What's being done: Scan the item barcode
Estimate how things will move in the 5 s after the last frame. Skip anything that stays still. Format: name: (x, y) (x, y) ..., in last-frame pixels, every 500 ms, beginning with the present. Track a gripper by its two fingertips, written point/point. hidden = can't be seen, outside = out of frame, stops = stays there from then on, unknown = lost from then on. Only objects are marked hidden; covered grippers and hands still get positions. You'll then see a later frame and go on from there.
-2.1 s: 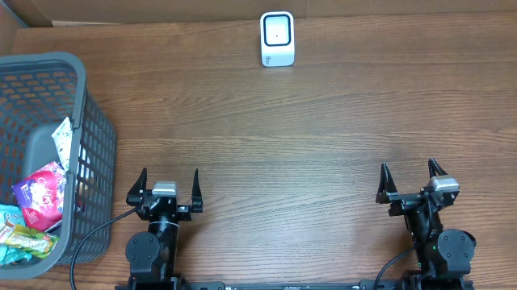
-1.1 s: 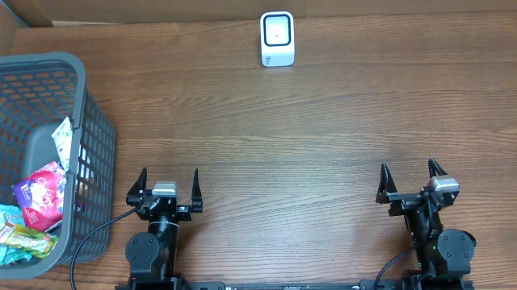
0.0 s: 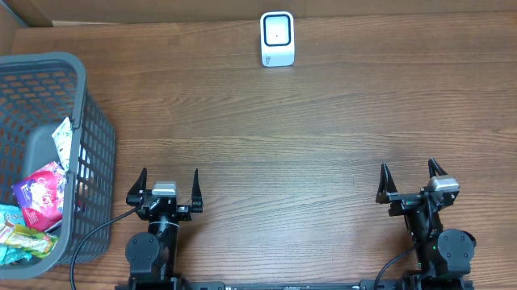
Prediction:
robot's left gripper: (148, 170)/(192, 172) (151, 167)/(195, 171) (156, 163)/(203, 173) (153, 140)/(205, 160) (147, 104)/(200, 124) (162, 92)/(207, 105) (27, 163)/(61, 118) (1, 181)/(16, 133) (35, 159)/(57, 131) (58, 156)/(80, 136) (70, 171)/(86, 157)
robot's right gripper: (384, 164)/(428, 160) (384, 164)/(428, 160) (377, 166)/(421, 156) (380, 171)/(427, 152) (385, 148)/(433, 131) (373, 129)/(415, 124) (371, 128)/(411, 126) (371, 129)/(411, 128) (369, 129)/(408, 128) (364, 129)/(401, 131) (362, 127)/(399, 129)

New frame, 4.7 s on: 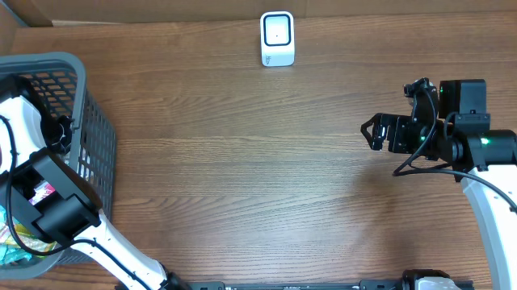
white tube with gold cap: (69, 155) (71, 156) (71, 156) (54, 111) (146, 94) (271, 116) (302, 145) (313, 152) stops
robot's left gripper: (63, 163)/(83, 146) (77, 166)/(78, 166) (73, 167)/(74, 166) (21, 116)/(21, 116) (153, 84)/(153, 83) (284, 127)/(284, 126) (286, 147)/(297, 145) (209, 93)/(237, 86) (31, 169)/(64, 123) (22, 187)/(48, 141) (38, 188)/(66, 152)
robot's right gripper: (362, 129)/(399, 131) (363, 125)/(400, 126) (363, 114)/(400, 115) stops

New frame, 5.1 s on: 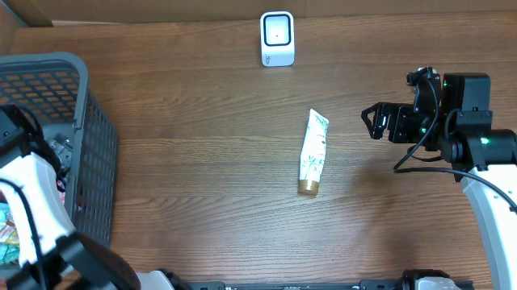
pink and purple pack: (43, 196) hidden hidden hidden (20, 106) (101, 58) (181, 100) (262, 141) stops
green and yellow snack packet: (27, 239) (30, 238) (33, 237) (36, 233) (44, 224) hidden hidden (45, 223) stops
robot's left gripper: (42, 191)/(71, 158) (48, 209)/(81, 182) (48, 205)/(67, 190) (59, 192)/(60, 191) (10, 104)/(11, 103) (133, 67)/(134, 67) (237, 113)/(237, 113) (264, 144)/(272, 142) (213, 88)/(242, 80) (18, 134)/(63, 91) (19, 205)/(40, 159)

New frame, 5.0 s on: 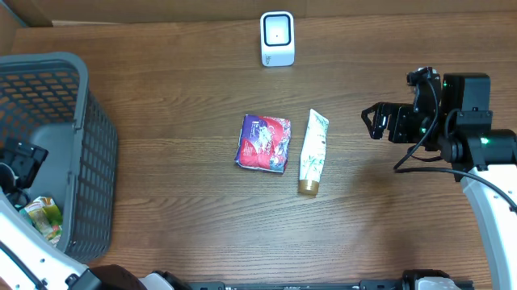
green and yellow snack packet: (45, 223) (45, 223) (45, 223) hidden (53, 181) (59, 83) (173, 91) (215, 137) (221, 156) stops
robot's left gripper: (19, 205)/(40, 159) (31, 230)/(54, 189) (30, 249)/(59, 214) (48, 235)/(59, 223) (61, 201)/(64, 198) (42, 79)/(45, 77) (185, 91)/(187, 91) (218, 143)/(222, 142) (214, 151)/(229, 148) (113, 102)/(141, 91) outside/(17, 135)

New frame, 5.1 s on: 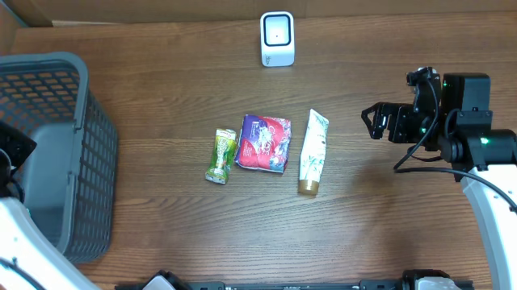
teal packet: (15, 234) (15, 234) (15, 234) (15, 234) hidden hidden hidden (32, 223) hidden (36, 235) (36, 230)
robot's left gripper: outside/(15, 134) (32, 212)/(46, 199) (14, 254)/(28, 235) outside/(23, 226) outside/(26, 226) outside/(26, 226) (1, 246)/(29, 227) (14, 231)/(36, 217) (14, 226)/(49, 209) (21, 236)/(56, 219) (37, 215)/(46, 211)

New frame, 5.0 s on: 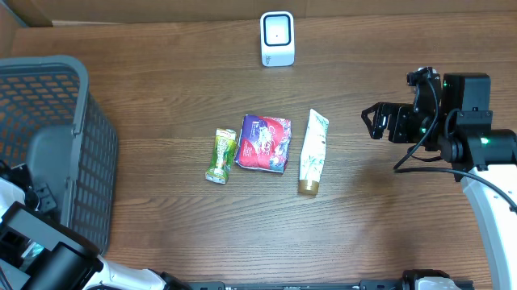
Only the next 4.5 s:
white tube with gold cap: (313, 152) (313, 152) (313, 152) (313, 152) (313, 152) (320, 154) (329, 156) stops
pink and purple pack: (263, 143) (263, 143) (263, 143) (263, 143) (263, 143) (276, 143) (292, 144) stops
green and yellow snack packet: (221, 156) (221, 156) (221, 156) (221, 156) (221, 156) (237, 158) (256, 160) (260, 161) stops
teal packet: (36, 230) (43, 185) (45, 113) (145, 92) (195, 139) (218, 154) (238, 157) (233, 160) stops
robot's left gripper: (37, 215)/(46, 211) (60, 190)/(60, 190) (28, 94)/(28, 94) (147, 54)/(147, 54) (198, 115)/(198, 115) (206, 155)/(206, 155) (240, 145)/(240, 145) (226, 154)/(245, 152) (205, 131)/(243, 129) (178, 105)/(227, 110)

